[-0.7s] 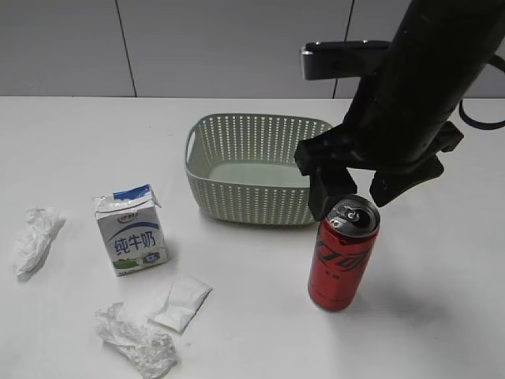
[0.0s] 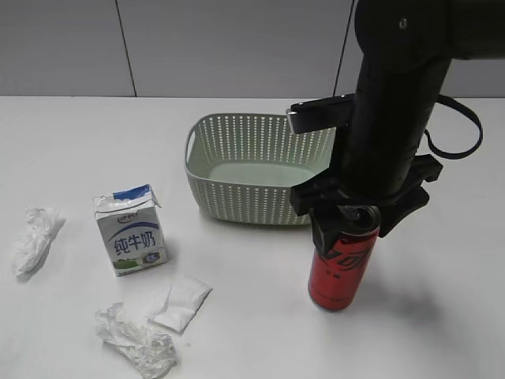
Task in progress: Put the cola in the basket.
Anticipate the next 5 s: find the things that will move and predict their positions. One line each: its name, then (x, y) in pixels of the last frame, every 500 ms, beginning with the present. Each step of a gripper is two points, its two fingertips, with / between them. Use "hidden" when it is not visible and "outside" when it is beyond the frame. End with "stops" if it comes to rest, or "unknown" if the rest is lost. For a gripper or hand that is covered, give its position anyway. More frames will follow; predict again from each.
red cola can: (342, 254) (321, 168) (300, 81) (282, 82) (266, 110) (249, 138) (245, 146) stops
robot's right gripper: (326, 248)/(375, 233) (330, 229)/(374, 216) (290, 71)/(334, 60) (244, 96)/(278, 82) (244, 151)/(274, 136) (237, 152)/(276, 132) (242, 75)/(287, 60) (388, 69)/(436, 66) (498, 86)/outside outside outside

